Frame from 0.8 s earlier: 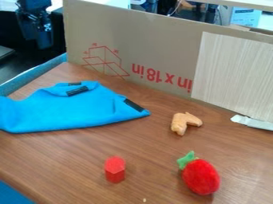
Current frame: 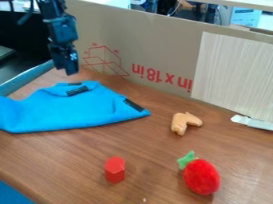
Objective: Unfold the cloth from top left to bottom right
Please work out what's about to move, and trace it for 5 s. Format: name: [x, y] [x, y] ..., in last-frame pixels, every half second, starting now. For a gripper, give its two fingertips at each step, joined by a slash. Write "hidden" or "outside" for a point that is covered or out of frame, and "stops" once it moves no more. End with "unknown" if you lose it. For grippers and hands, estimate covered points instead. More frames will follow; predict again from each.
blue cloth: [68, 108] [68, 108] [68, 108] [68, 108] [68, 107] [69, 106] [69, 106] [68, 105] [68, 105] [67, 103] [65, 98]
black robot gripper: [73, 74]/[60, 69] [81, 90]/[68, 81] [80, 88]/[66, 77] [81, 91]/[69, 83] [80, 93]/[70, 85] [79, 94]/[72, 87] [79, 94]/[72, 88] [80, 93]/[69, 86] [78, 92]/[67, 85] [72, 85]/[66, 80] [67, 73]/[62, 70]

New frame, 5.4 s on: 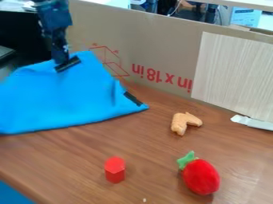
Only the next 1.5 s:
blue cloth: [63, 95] [68, 107] [62, 117] [57, 123]
black robot gripper: [62, 64]/[59, 61] [58, 103]/[55, 100] [51, 133]/[48, 130] [41, 154]/[39, 150]

